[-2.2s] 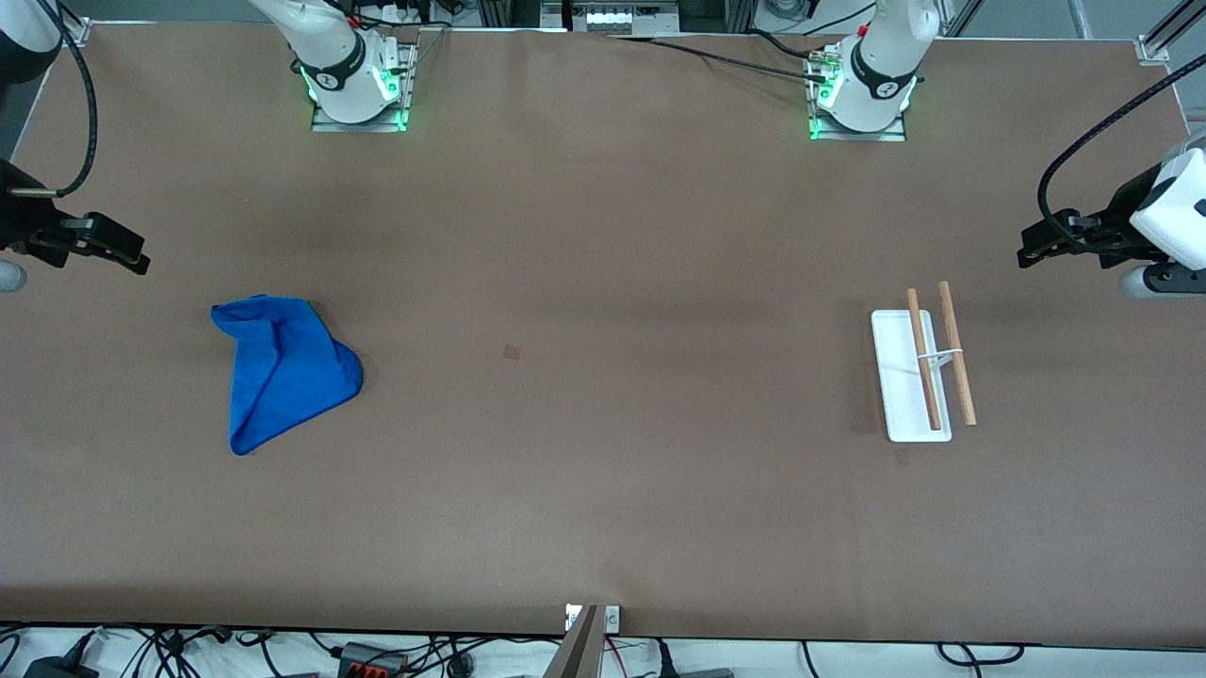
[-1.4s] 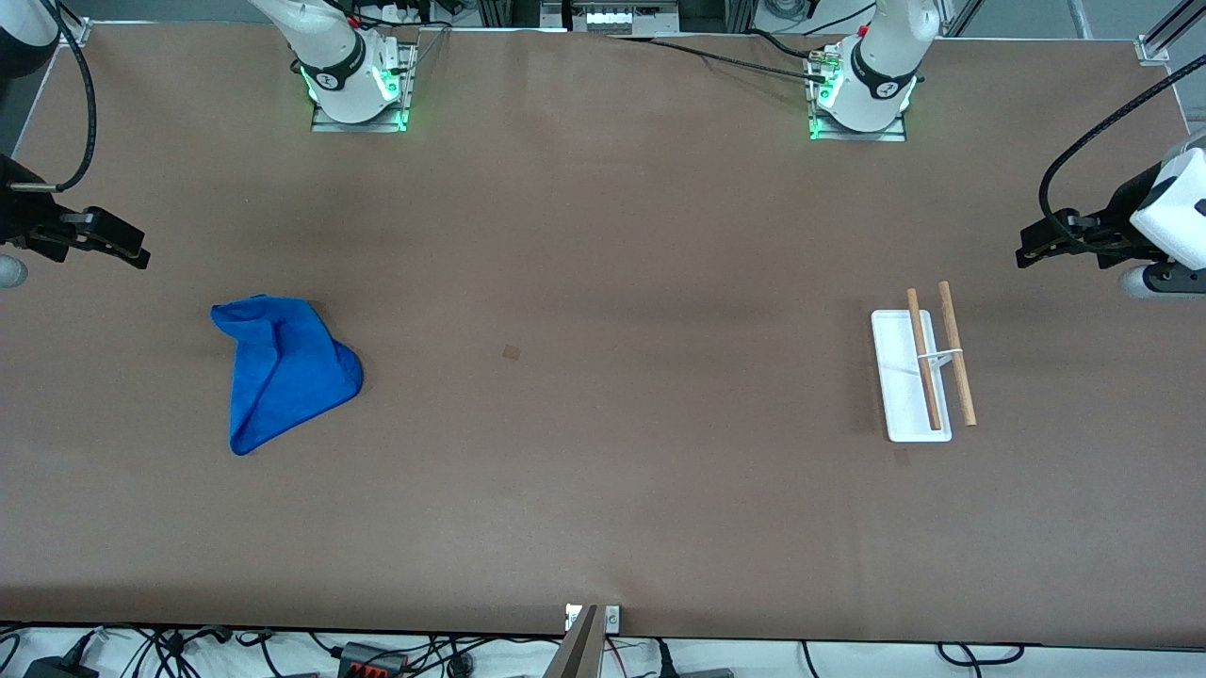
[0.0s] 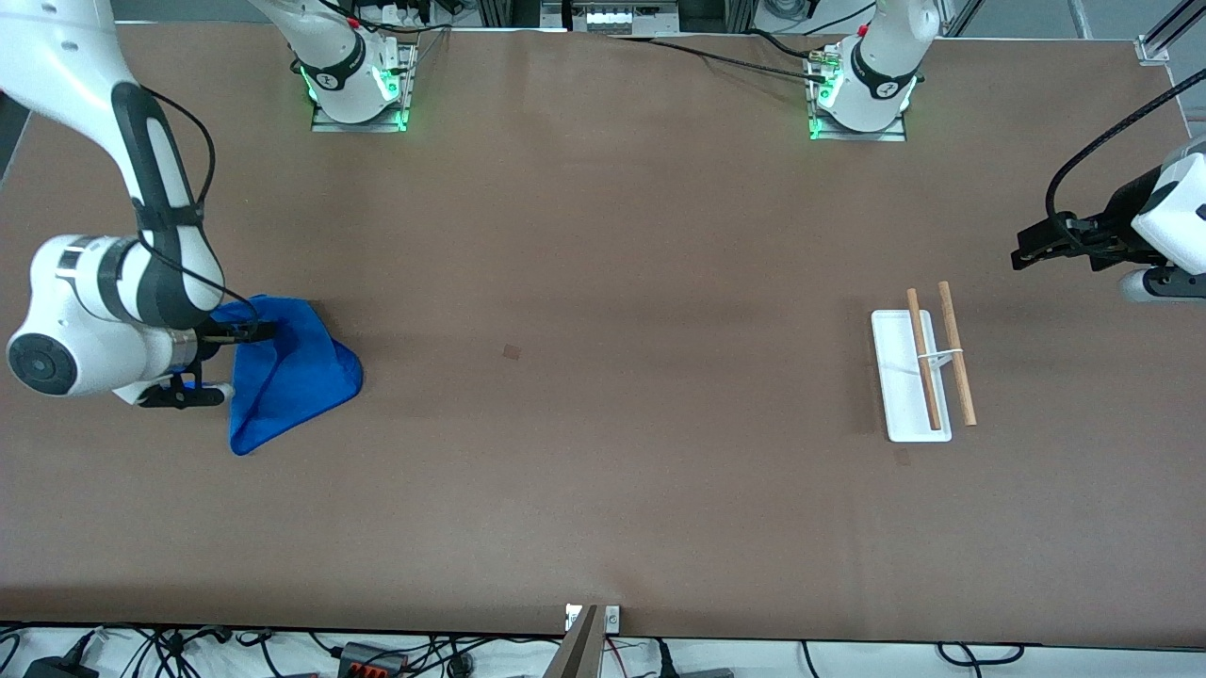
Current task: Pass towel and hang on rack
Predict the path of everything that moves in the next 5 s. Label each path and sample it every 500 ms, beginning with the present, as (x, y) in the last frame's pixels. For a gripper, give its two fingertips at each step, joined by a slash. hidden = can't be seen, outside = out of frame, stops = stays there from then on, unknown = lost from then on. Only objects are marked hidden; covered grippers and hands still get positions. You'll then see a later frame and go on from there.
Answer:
blue towel: (284, 367) (284, 367) (284, 367) (285, 367) (287, 368) (288, 369) (374, 370) (496, 348) (612, 311) (635, 306) (644, 309)
robot's left gripper: (1015, 263)/(1088, 265) (1016, 263)/(1088, 265) (1016, 263)/(1088, 265) (1016, 263)/(1088, 265) (1016, 263)/(1089, 265) (1017, 263)/(1090, 265) (1016, 264)/(1088, 266) (1002, 271)/(1072, 274) (904, 278)/(953, 296) (827, 275)/(866, 311) (726, 302)/(745, 359)
robot's right gripper: (216, 327)/(268, 326) (228, 353)/(275, 343) (229, 343)/(276, 332) (232, 340)/(277, 328) (247, 334)/(264, 330) (240, 339)/(241, 339) (280, 347)/(281, 347) (486, 298)/(487, 297) (598, 255)/(599, 254) (649, 251)/(650, 250) (654, 251)/(655, 251)

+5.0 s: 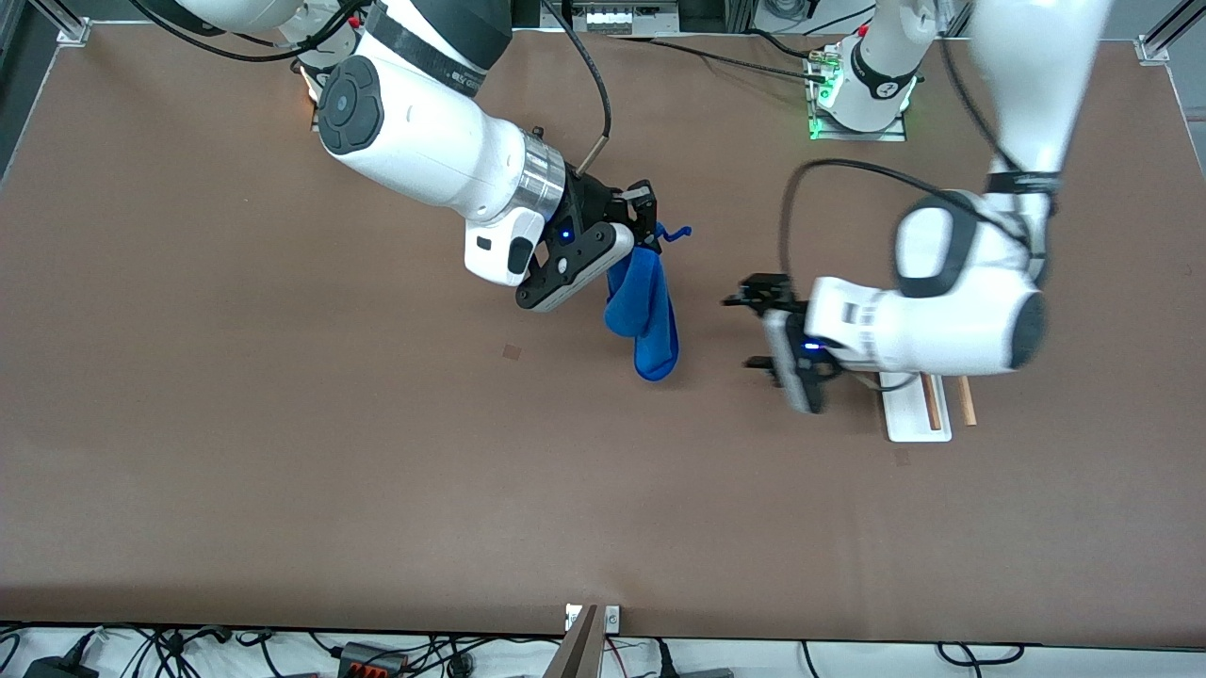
blue towel: (644, 309) (646, 310) (643, 313) (637, 314) (636, 318) (634, 324) (665, 345) (780, 380) (873, 364) (908, 372) (920, 392)
robot's left gripper: (721, 303)/(740, 360) (661, 302)/(672, 363) (651, 317)/(661, 376) (636, 324)/(645, 383) (633, 338)/(637, 375) (630, 356)/(630, 360) (664, 372)/(664, 374) (805, 387)/(806, 388) (922, 373)/(923, 375) (943, 347)/(944, 347) (965, 353)/(967, 353)
robot's right gripper: (654, 251)/(655, 251) (653, 253)/(654, 252) (652, 254)/(654, 254) (652, 255)/(653, 254) (652, 255)/(653, 254) (652, 255)/(653, 254) (637, 265)/(663, 247) (531, 340)/(590, 316) (347, 390)/(410, 384) (239, 403)/(301, 409) (171, 393)/(238, 403)

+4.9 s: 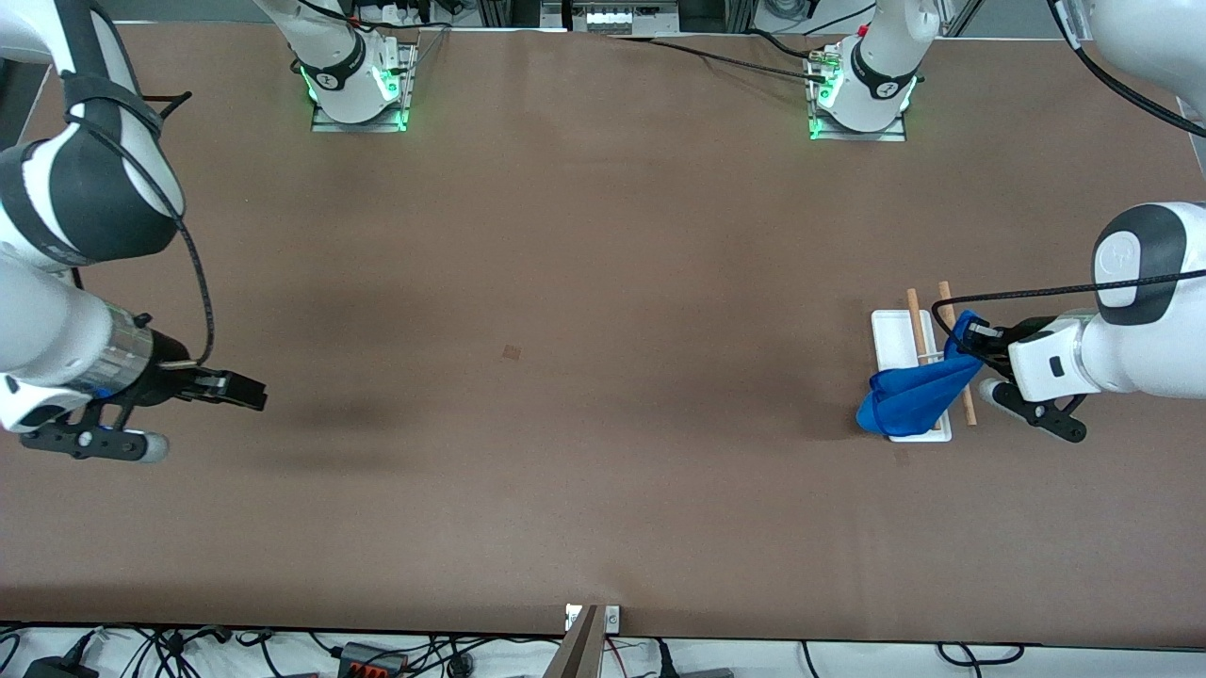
robot's left gripper: (960, 348)/(961, 348) (971, 365)/(973, 366) (973, 364)/(975, 365) (997, 354)/(998, 355) (996, 357)/(1004, 363) (988, 350)/(1017, 373) (990, 342)/(1021, 365) (1004, 317)/(1034, 340) (1018, 303)/(1052, 322) (1015, 294)/(1057, 311) (1013, 290)/(1067, 306)
robot's right gripper: (194, 394)/(259, 403) (117, 381)/(186, 389) (51, 334)/(126, 344) (44, 304)/(122, 308) (68, 281)/(142, 285) (64, 279)/(140, 283) (57, 272)/(134, 276) stops

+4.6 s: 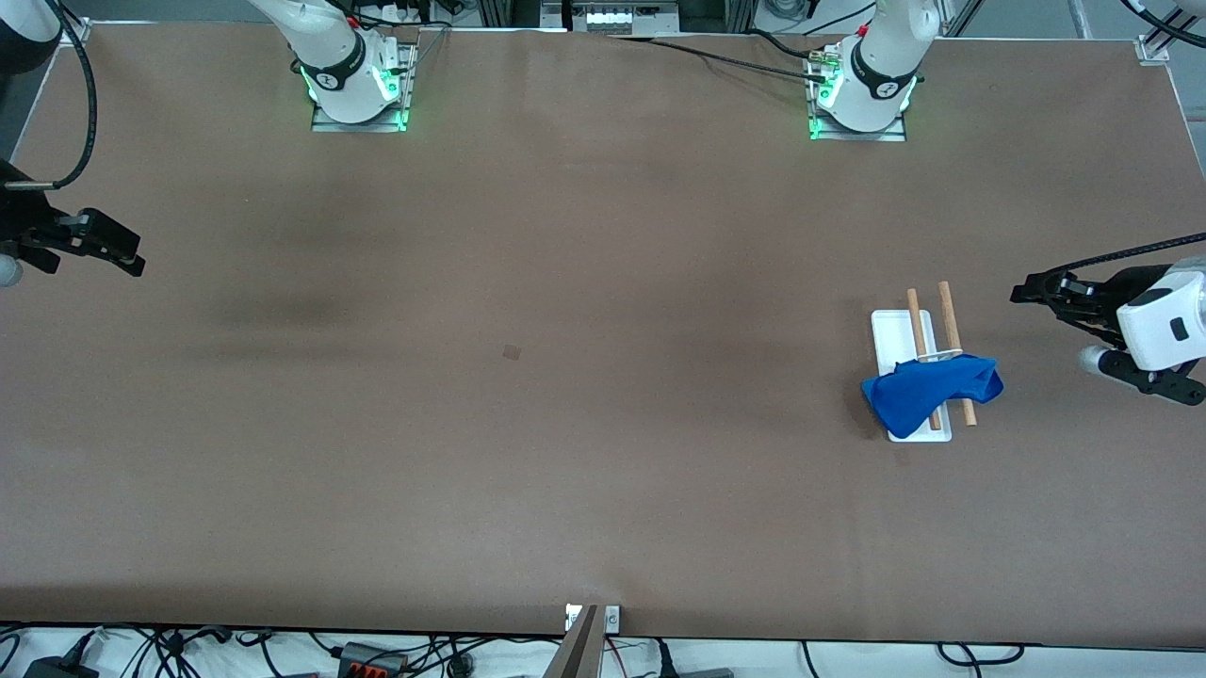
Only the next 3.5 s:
robot's left gripper: (1014, 294)/(1057, 311) (1014, 281)/(1077, 299) (1010, 265)/(1080, 280) (1041, 246)/(1119, 252) stops
robot's right gripper: (58, 267)/(137, 270) (60, 268)/(139, 271) (65, 267)/(143, 270) (70, 262)/(147, 264) (74, 260)/(150, 262) stops

